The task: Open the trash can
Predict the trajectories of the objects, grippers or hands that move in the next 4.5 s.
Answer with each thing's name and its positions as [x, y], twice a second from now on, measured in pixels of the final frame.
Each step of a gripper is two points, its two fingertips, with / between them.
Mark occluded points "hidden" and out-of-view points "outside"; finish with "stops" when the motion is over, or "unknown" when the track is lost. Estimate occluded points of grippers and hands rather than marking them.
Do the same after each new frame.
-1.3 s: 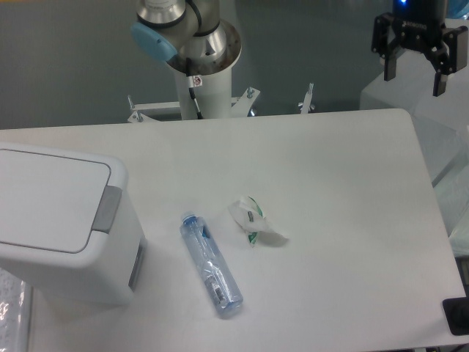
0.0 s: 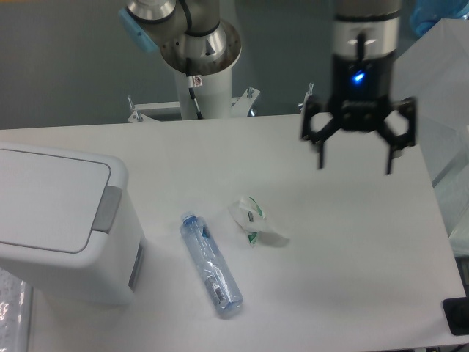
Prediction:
gripper: [394, 171]/[330, 168] [293, 202]/[233, 197] [223, 218]/[163, 215] [195, 219]/[136, 214] [174, 220]/[115, 214] [171, 223]/[113, 217] stops

